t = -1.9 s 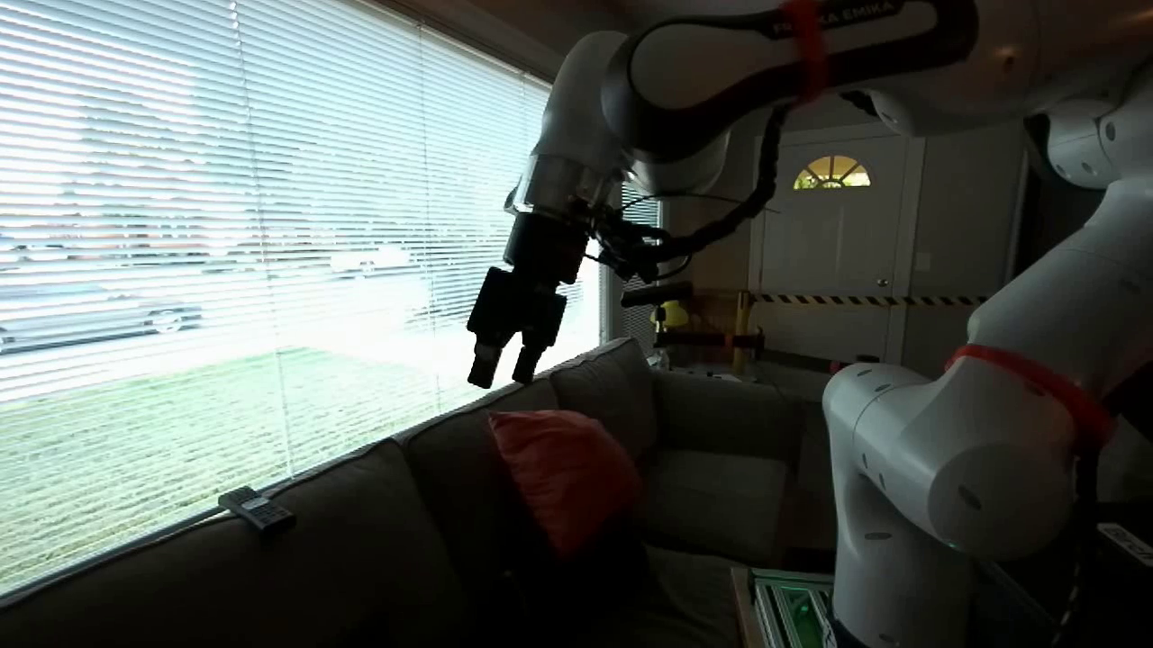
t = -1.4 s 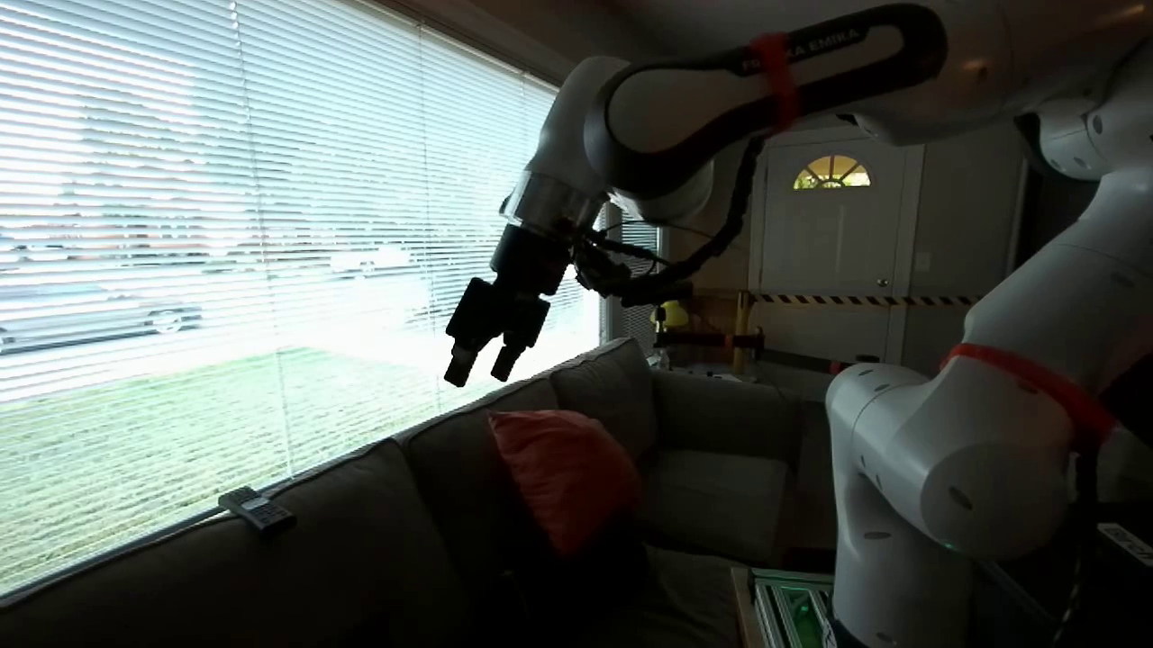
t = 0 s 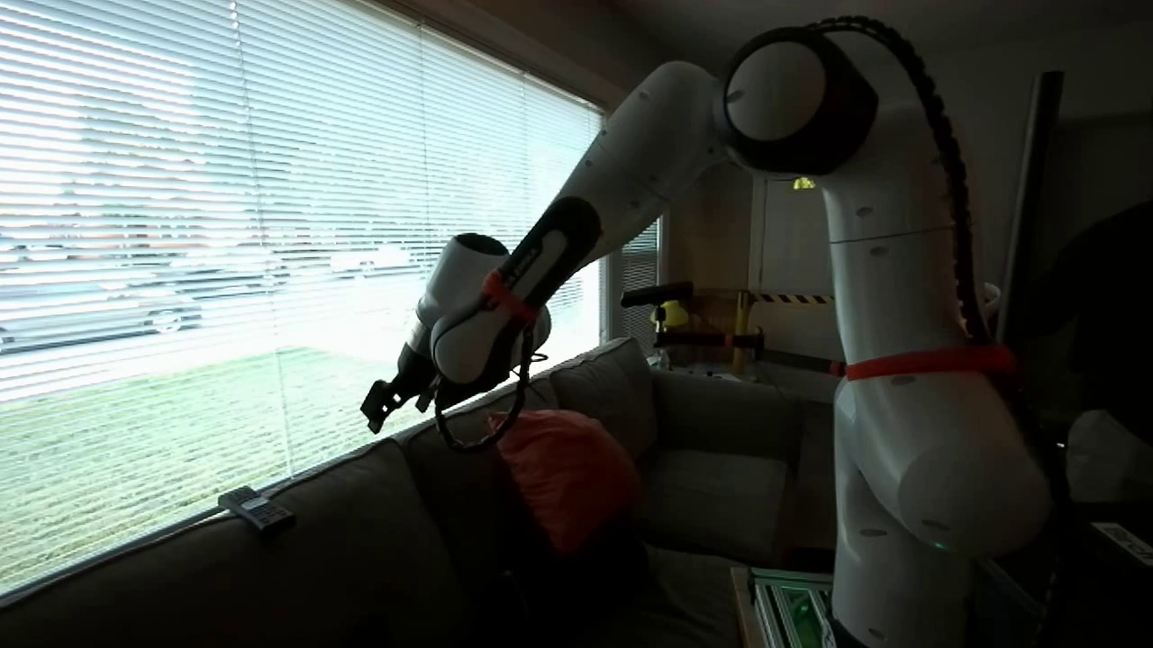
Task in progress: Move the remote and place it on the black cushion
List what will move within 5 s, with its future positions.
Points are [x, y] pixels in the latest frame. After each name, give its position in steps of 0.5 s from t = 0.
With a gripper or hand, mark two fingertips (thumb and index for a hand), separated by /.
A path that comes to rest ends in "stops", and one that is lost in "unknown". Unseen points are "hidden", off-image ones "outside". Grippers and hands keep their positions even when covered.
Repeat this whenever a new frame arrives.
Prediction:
human hand: outside [971, 291]/[954, 302] [1126, 333]/[1104, 347] [1098, 344]/[1076, 358] [1071, 355]/[1048, 369] [1056, 363]/[1031, 378] [1069, 366]/[1044, 381] [1079, 371]/[1056, 387] [1081, 377]/[1060, 394] stops
gripper: [417, 410]/[375, 430] [374, 406]/[322, 421] [368, 406]/[315, 420] [359, 409]/[304, 421] [343, 438]/[291, 451] [326, 458]/[278, 475] [316, 464]/[269, 486] [307, 461]/[257, 486] [305, 476]/[251, 500] [310, 486]/[255, 508] [309, 495]/[253, 516]

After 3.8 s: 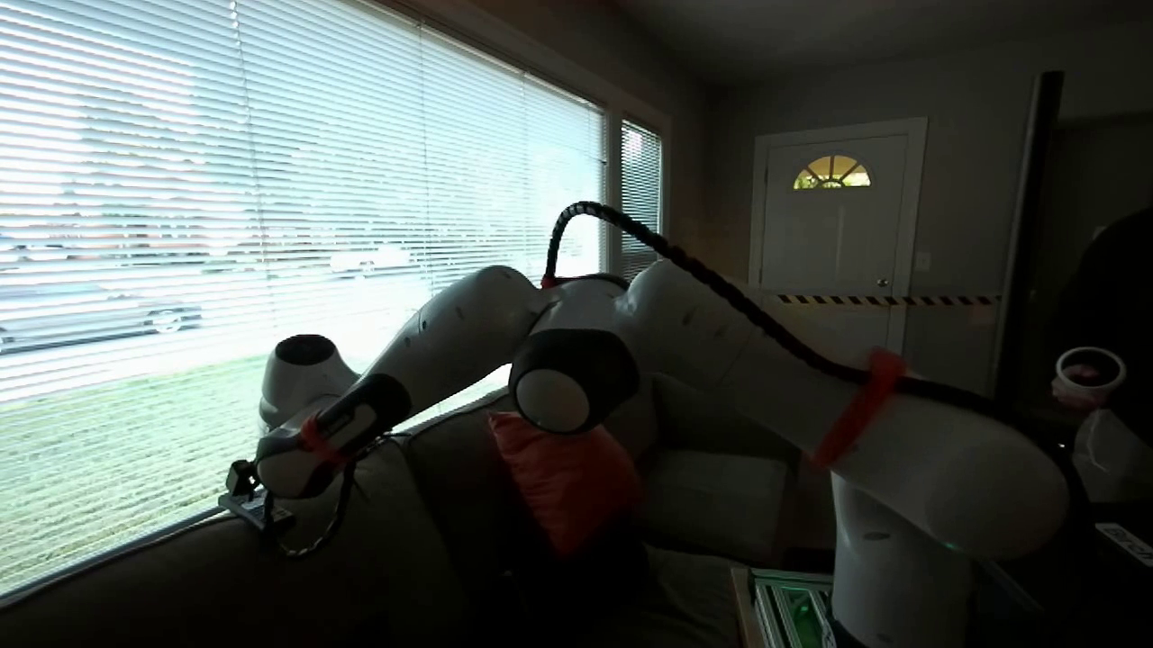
gray remote control: [256, 509] [256, 509] [256, 509] [256, 509] [252, 511] [227, 498] [116, 471] [28, 469] [61, 564] [80, 592] [65, 611]
human hand: [1081, 376]/[1059, 392] [1082, 379]/[1061, 395] [1083, 381]/[1063, 399] [1085, 383]/[1065, 401] [1085, 383]/[1065, 401] [1139, 334]/[1122, 352] outside outside outside [985, 305]/[969, 319] [1038, 311]/[1022, 325]
gripper: [304, 470]/[252, 495] [308, 482]/[253, 505] [308, 491]/[253, 512] [306, 502]/[249, 522] [285, 522]/[249, 533] [268, 505]/[231, 515] [176, 454]/[131, 456] [83, 443]/[31, 432] [147, 533]/[106, 532] [152, 550]/[116, 553] [135, 568]/[98, 573]

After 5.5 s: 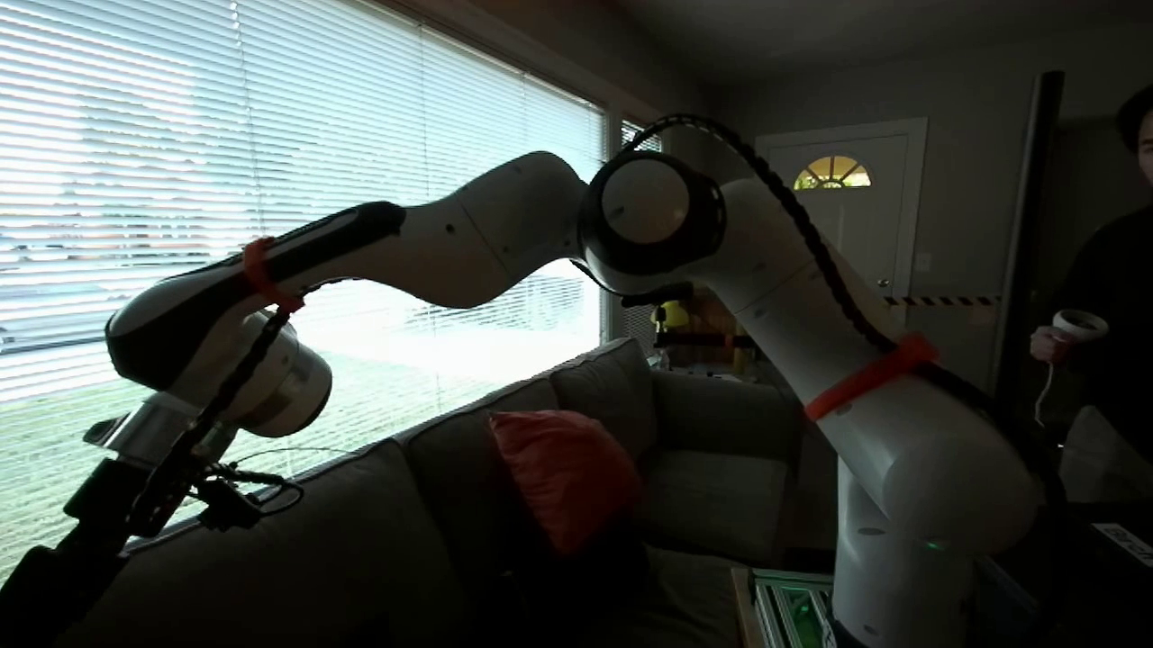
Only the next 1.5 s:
human hand: [1061, 335]/[1040, 349] [1088, 350]/[1065, 368] [991, 304]/[975, 317] outside

